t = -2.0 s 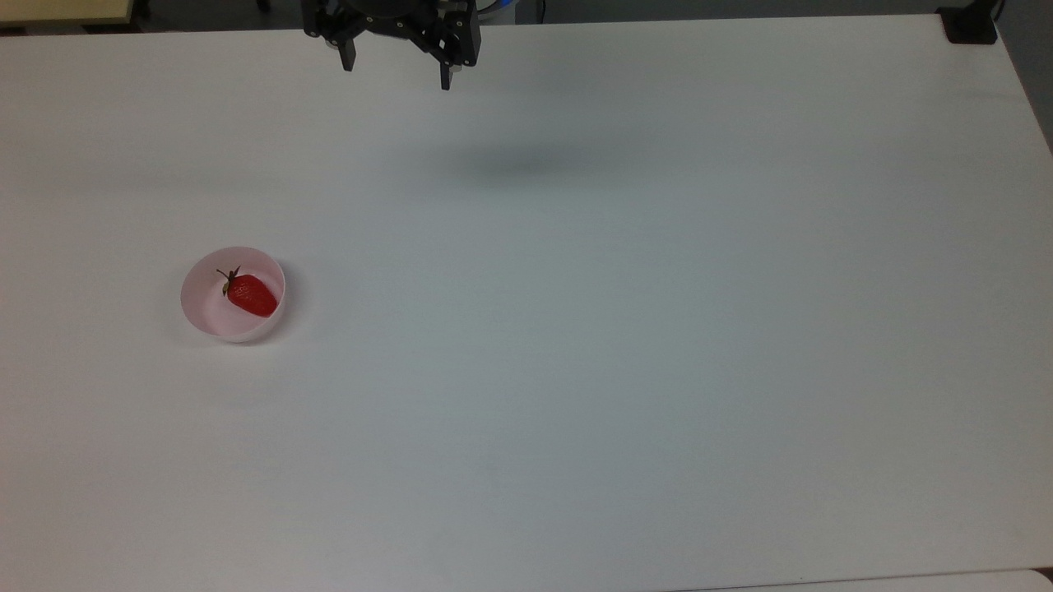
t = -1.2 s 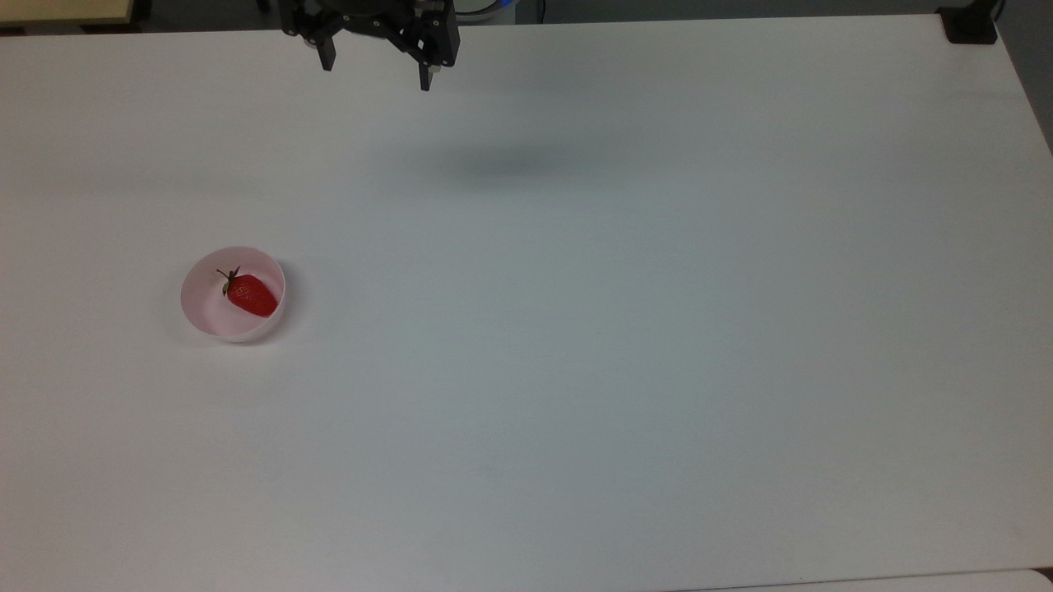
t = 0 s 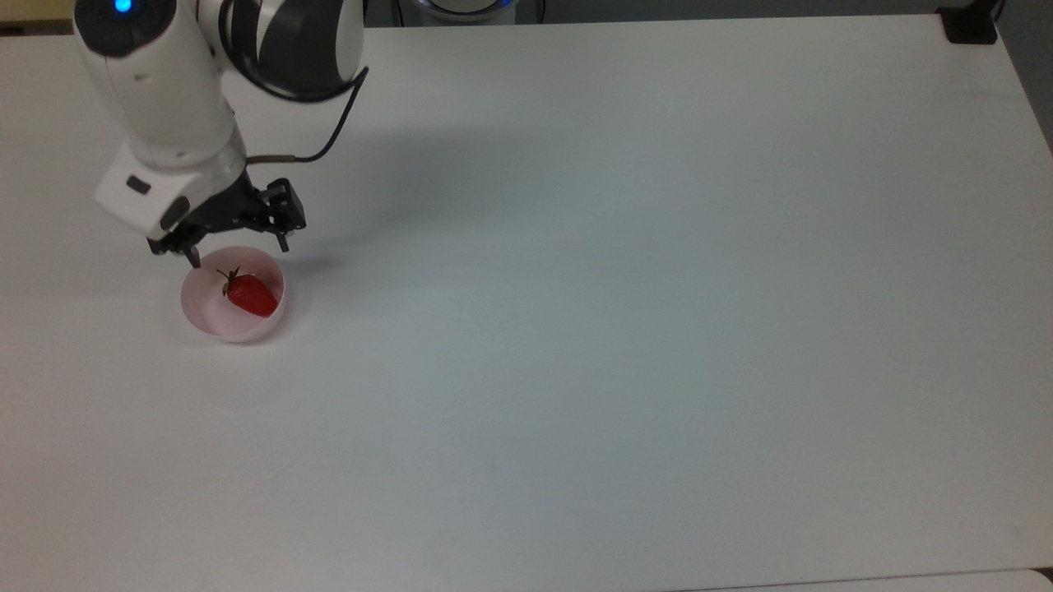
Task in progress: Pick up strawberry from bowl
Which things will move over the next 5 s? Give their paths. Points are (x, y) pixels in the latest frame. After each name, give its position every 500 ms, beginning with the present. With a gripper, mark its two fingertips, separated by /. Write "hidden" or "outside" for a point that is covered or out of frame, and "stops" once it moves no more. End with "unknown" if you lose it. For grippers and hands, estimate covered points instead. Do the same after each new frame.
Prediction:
gripper: (199, 258)/(279, 245) (186, 275)/(255, 254) (191, 288)/(251, 267) (196, 297)/(256, 276) (190, 300)/(252, 278) (190, 295)/(253, 277) (212, 301)/(272, 285) (215, 303)/(275, 286) (213, 303)/(277, 283) (214, 306)/(272, 280) (213, 308)/(267, 278)

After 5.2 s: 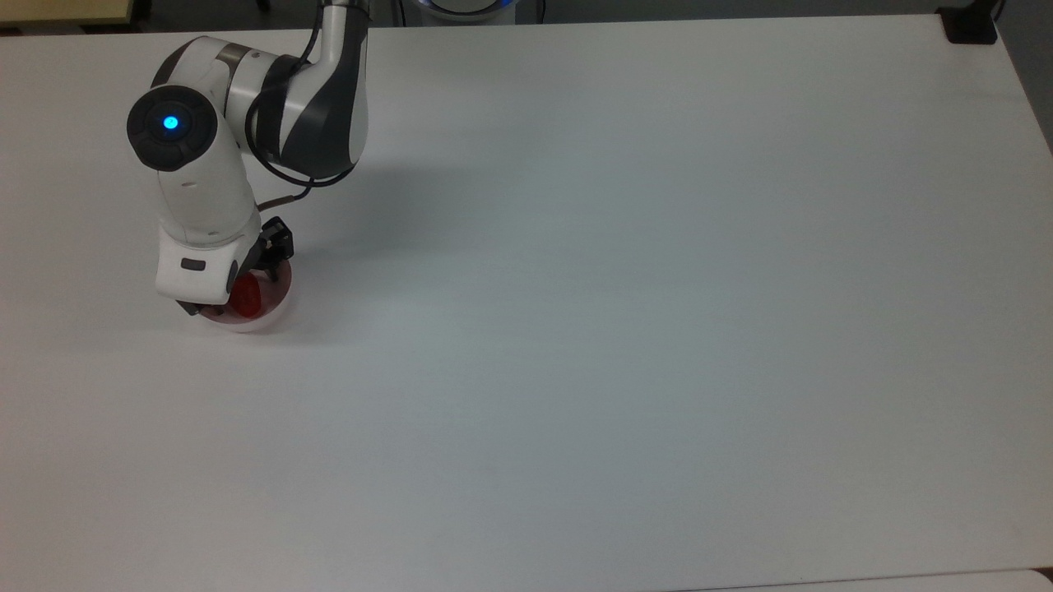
red strawberry: (244, 291) (239, 291) (236, 291) (235, 291) (235, 291) (238, 288) (232, 277) (199, 254) (128, 224) (97, 220) (109, 227)
gripper: (218, 309)/(268, 280) (218, 308)/(262, 285) (219, 297)/(262, 275) (206, 293)/(258, 269) (211, 293)/(257, 272) (221, 291)/(253, 276) (214, 288)/(246, 277) (201, 260)/(235, 249) (98, 207)/(134, 199) (54, 209)/(115, 202) (104, 148)/(195, 150)

